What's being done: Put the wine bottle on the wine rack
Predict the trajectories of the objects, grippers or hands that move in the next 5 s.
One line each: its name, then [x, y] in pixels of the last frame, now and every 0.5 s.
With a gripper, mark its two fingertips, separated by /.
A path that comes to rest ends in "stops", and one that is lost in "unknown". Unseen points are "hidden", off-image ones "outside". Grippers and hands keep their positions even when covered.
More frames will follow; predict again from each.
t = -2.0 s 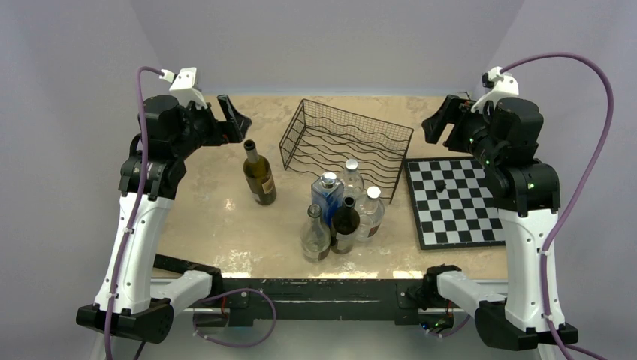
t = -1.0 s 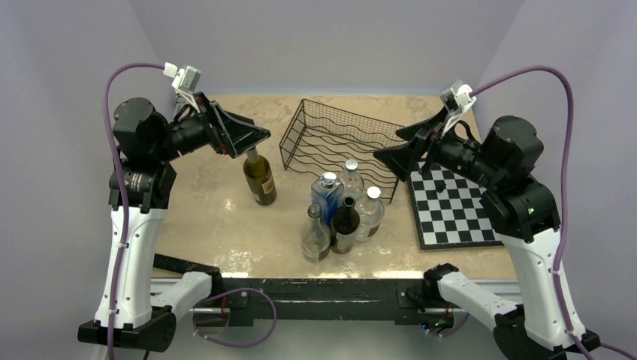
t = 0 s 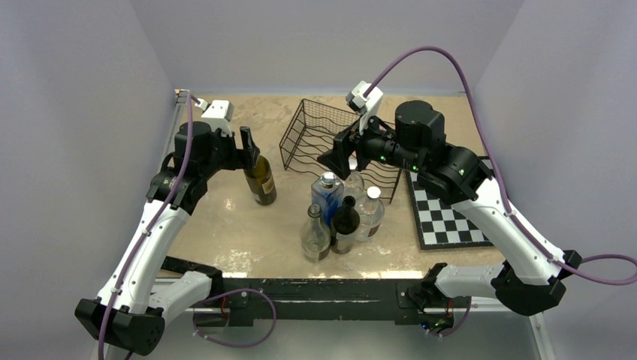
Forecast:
olive-green wine bottle: [259, 177] [258, 177] [254, 177] [243, 140] [258, 145] [268, 148] [269, 144] [290, 99] [305, 94] [301, 106] [298, 118]
robot's left gripper: [231, 148]/[258, 150] [244, 146]/[262, 150] [243, 148]/[253, 150] [218, 108]/[230, 110] [229, 106]/[240, 109] [239, 109]/[249, 113] [235, 106]/[244, 111] [212, 105]/[243, 125] [187, 98]/[221, 113] [237, 116]/[263, 126] [248, 145]/[266, 158]
robot's right gripper: [318, 157]/[337, 135] [321, 150]/[342, 128] [317, 154]/[340, 127] [291, 156]/[308, 124] [263, 158]/[276, 124] [256, 167]/[266, 133] [254, 164]/[263, 136] [275, 124]/[292, 95] [300, 94]/[315, 66] [290, 102]/[297, 79] [285, 117]/[288, 96]

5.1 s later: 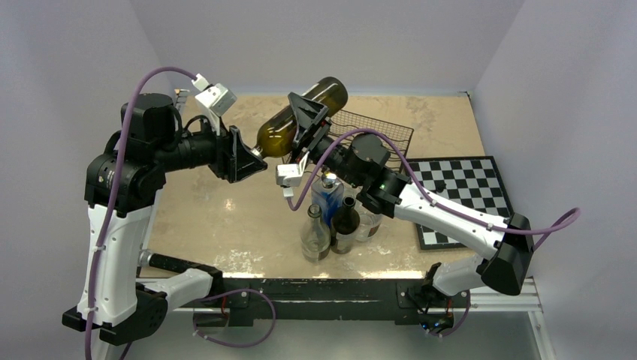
olive-green wine bottle: [297, 121] [295, 124] [290, 129] [291, 131] [292, 131] [294, 130] [280, 121] [255, 105] [242, 111] [260, 151] [274, 184]
robot's left gripper: [254, 152]/[267, 164] [251, 151]/[270, 168] [252, 157]/[266, 169] [257, 163]/[265, 170] [257, 162]/[265, 169] [257, 160]/[265, 166] [252, 156]/[260, 163] [229, 142]/[240, 147] [218, 144]/[229, 147] [235, 183]/[245, 187] [250, 208]/[259, 211]
robot's right gripper: [285, 116]/[287, 96] [283, 120]/[284, 100] [279, 126]/[278, 106] [282, 129]/[280, 108] [284, 130]/[281, 108] [287, 130]/[283, 107] [283, 127]/[280, 103] [278, 121]/[278, 97] [285, 94]/[299, 61] [369, 64]/[406, 56] [388, 117]/[414, 125]

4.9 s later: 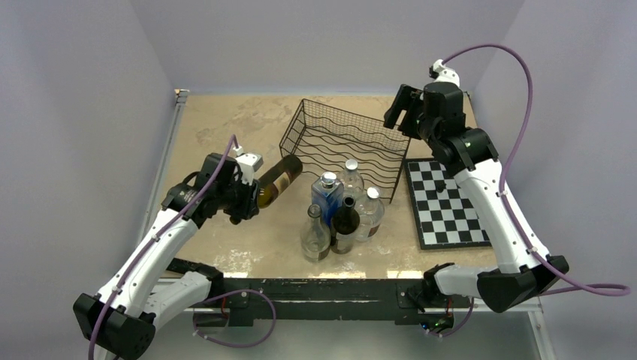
olive-green wine bottle: [274, 184] [278, 180] [284, 174] [291, 160] [302, 145] [307, 141] stops
robot's left gripper: [249, 207]/[258, 210] [257, 203]/[266, 206] [263, 200]/[272, 202] [274, 186]/[282, 188] [283, 172]/[291, 174] [290, 166]/[298, 168] [294, 164]/[301, 166] [296, 163]/[304, 163] [290, 160]/[311, 158] [283, 153]/[307, 151] [266, 150]/[292, 146]
robot's right gripper: [387, 114]/[413, 122] [388, 129]/[413, 139] [386, 130]/[410, 140] [387, 127]/[412, 138] [390, 120]/[415, 129] [391, 121]/[417, 130] [394, 121]/[420, 131] [395, 124]/[420, 133] [394, 124]/[421, 134] [397, 139]/[417, 146] [395, 161]/[405, 164]

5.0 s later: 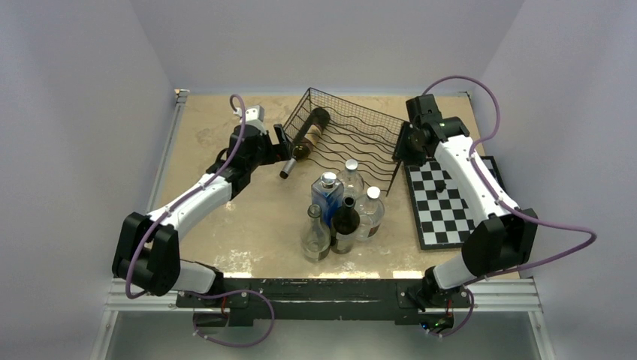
olive-green wine bottle: [309, 136] [309, 136] [303, 134] [296, 132] stops
clear glass wine bottle: [316, 236] [316, 236] [316, 236] [316, 236] [316, 236] [316, 236] [316, 236] [315, 236] [314, 235] [303, 227] [285, 221]
black wire wine rack: [345, 139] [345, 139] [340, 133] [333, 131] stops
robot's left gripper: [267, 149]/[292, 146] [260, 152]/[286, 150] [258, 151]/[285, 151] [257, 153]/[284, 155] [275, 147]/[297, 160] [294, 174]/[307, 197] [310, 203]/[322, 224] [322, 207]/[328, 218] [316, 203]/[323, 213] [296, 195]/[305, 205] [280, 187]/[290, 195]
robot's right gripper: [396, 160]/[406, 163] [396, 167]/[398, 167] [394, 156]/[395, 157] [373, 148]/[391, 151] [378, 124]/[404, 127] [355, 154]/[375, 142] [356, 151]/[378, 139] [359, 149]/[381, 138] [354, 156]/[375, 141] [346, 150]/[364, 131] [342, 149]/[360, 129]

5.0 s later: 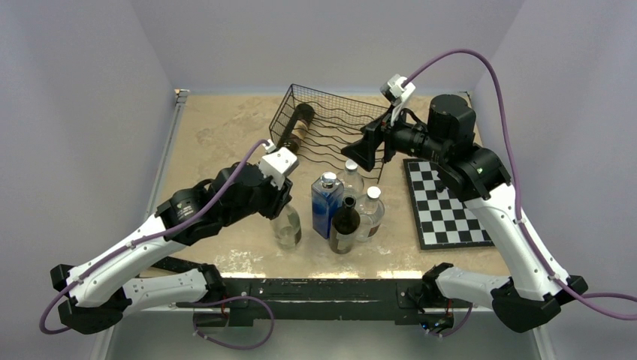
clear glass wine bottle: [285, 221] [272, 192] [258, 183] [251, 173] [253, 168] [255, 166] [255, 167] [254, 165] [256, 155] [257, 138] [289, 102]
robot's left gripper: [281, 188]/[290, 196] [264, 155]/[277, 162] [247, 140]/[261, 144] [235, 124]/[250, 129] [238, 115]/[253, 121] [238, 114]/[253, 120] [238, 111]/[254, 117] [235, 109]/[251, 115] [231, 112]/[246, 118] [221, 117]/[236, 125] [222, 124]/[248, 142]
robot's right gripper: [342, 149]/[361, 129] [322, 159]/[335, 128] [271, 176]/[280, 142] [252, 176]/[265, 147] [240, 179]/[253, 151] [232, 170]/[244, 143] [232, 175]/[244, 146] [232, 172]/[244, 146] [235, 163]/[250, 135] [243, 139]/[258, 107] [270, 106]/[286, 75]

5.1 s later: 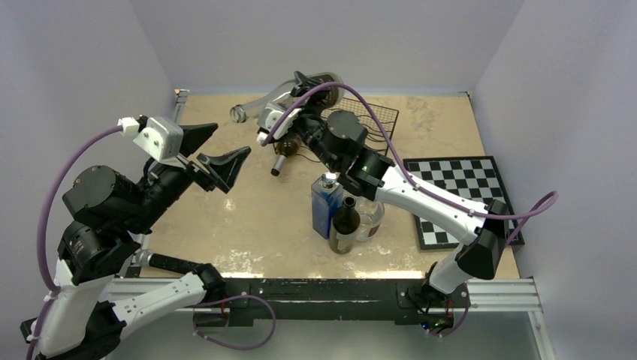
clear glass wine bottle: [295, 96] [296, 108] [303, 116] [307, 120] [302, 130] [301, 133] [298, 132] [294, 128] [293, 117] stops
robot's left gripper: [220, 124]/[251, 146] [203, 107]/[239, 121] [239, 132]/[270, 142] [262, 159]/[284, 170] [273, 170]/[290, 179] [272, 171]/[284, 178] [266, 168]/[279, 176] [260, 161]/[273, 170] [250, 143]/[264, 152] stops
robot's right gripper: [276, 102]/[293, 73] [277, 112]/[289, 86] [280, 118]/[289, 96] [281, 126]/[290, 107] [278, 135]/[285, 114] [282, 138]/[285, 114] [279, 139]/[281, 115] [273, 134]/[277, 111] [275, 130]/[280, 105] stops

